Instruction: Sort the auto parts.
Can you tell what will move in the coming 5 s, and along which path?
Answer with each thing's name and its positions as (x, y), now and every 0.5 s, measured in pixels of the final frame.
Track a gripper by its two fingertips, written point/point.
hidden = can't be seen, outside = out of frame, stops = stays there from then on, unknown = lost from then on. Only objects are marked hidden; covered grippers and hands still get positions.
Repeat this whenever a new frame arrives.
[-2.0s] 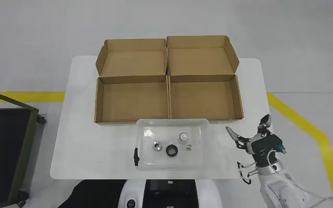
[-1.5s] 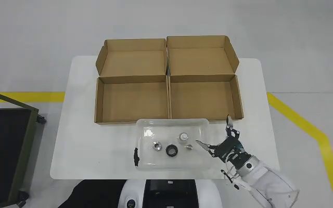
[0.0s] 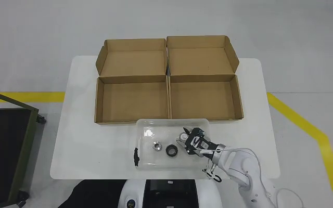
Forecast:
white plastic bottle: (183, 138) (183, 137) (181, 132) (184, 125) (200, 117) (197, 115) (183, 108) (181, 97) (185, 91) (185, 95) (186, 99)
robot's right gripper: (176, 142)/(184, 129) (177, 139)/(183, 129) (176, 136)/(182, 124) (186, 122)/(194, 107) (205, 121)/(210, 104) (202, 120)/(208, 103) (175, 111)/(183, 100) (176, 93)/(184, 85) (180, 89)/(188, 83) (179, 92)/(187, 87) (176, 100)/(195, 87)

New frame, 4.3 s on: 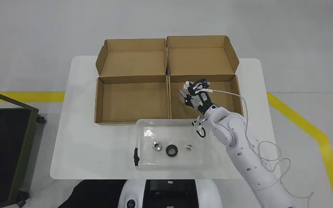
white plastic bottle: (185, 93) (186, 98) stops
small metal part with yellowish cap: (189, 147) (189, 147) (189, 147) (189, 147) (189, 147) hidden hidden hidden hidden (182, 135) (187, 126)
robot's right gripper: (179, 90)/(188, 85) (178, 96)/(190, 88) (176, 105)/(201, 84) (180, 146)/(195, 110) (186, 160)/(195, 125) (188, 159)/(194, 127) (187, 155)/(190, 135) (187, 152)/(189, 141) (186, 147)/(186, 143) (181, 139)/(183, 135) (186, 127)/(188, 123)

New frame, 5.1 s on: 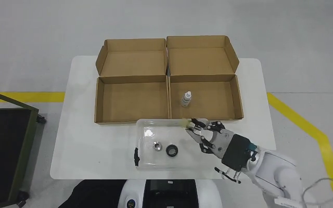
small metal part with yellowish cap: (188, 124) (202, 119) (197, 113) hidden hidden hidden hidden hidden hidden hidden (200, 99)
robot's right gripper: (188, 126)/(190, 122) (202, 122)/(206, 116) (198, 116)/(201, 111) (195, 104)/(197, 101) (202, 99)/(204, 96) (200, 99)/(202, 97) (198, 101)/(200, 99) (191, 104)/(204, 90) (186, 119)/(206, 90) (170, 153)/(184, 116) (167, 161)/(175, 127)

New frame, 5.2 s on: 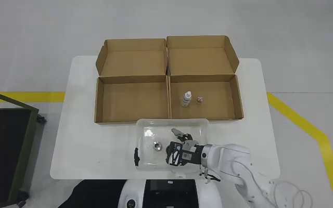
black cylindrical sleeve: (172, 151) (171, 150) (171, 149) (170, 145) (170, 138) (172, 130) (182, 119) (196, 108) (197, 105) (172, 106) (158, 105)
robot's right gripper: (167, 161)/(174, 130) (167, 162)/(172, 133) (166, 156)/(169, 140) (165, 153)/(168, 138) (166, 144)/(171, 128) (165, 138)/(172, 120) (173, 129)/(181, 110) (192, 115)/(200, 96) (193, 111)/(202, 94) (165, 112)/(175, 97) (148, 112)/(157, 98)

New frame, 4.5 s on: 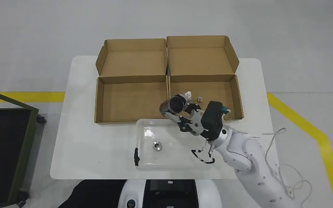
black cylindrical sleeve: (172, 106) (158, 105) (152, 103) hidden hidden hidden (158, 108) stops
robot's right gripper: (165, 112)/(175, 97) (148, 112)/(157, 98) (145, 108)/(154, 96) (147, 107)/(155, 96) (148, 107)/(156, 97) (146, 111)/(159, 94) (137, 119)/(154, 91) (140, 150)/(150, 113) (152, 158)/(159, 126) (156, 154)/(160, 129) (155, 153)/(157, 137)

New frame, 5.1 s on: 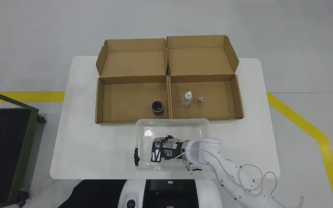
silver metal bushing: hidden (153, 146) (154, 140) (159, 128) (173, 114) (186, 106) (188, 105) (171, 107) (159, 108) (148, 107) (138, 107)
robot's right gripper: (155, 152)/(157, 138) (153, 151)/(154, 141) (151, 145)/(153, 134) (152, 133)/(157, 121) (165, 118)/(170, 105) (182, 110)/(187, 97) (187, 109)/(191, 96) (165, 112)/(171, 100) (151, 113)/(157, 102) (142, 111)/(148, 101) (133, 111)/(138, 102)

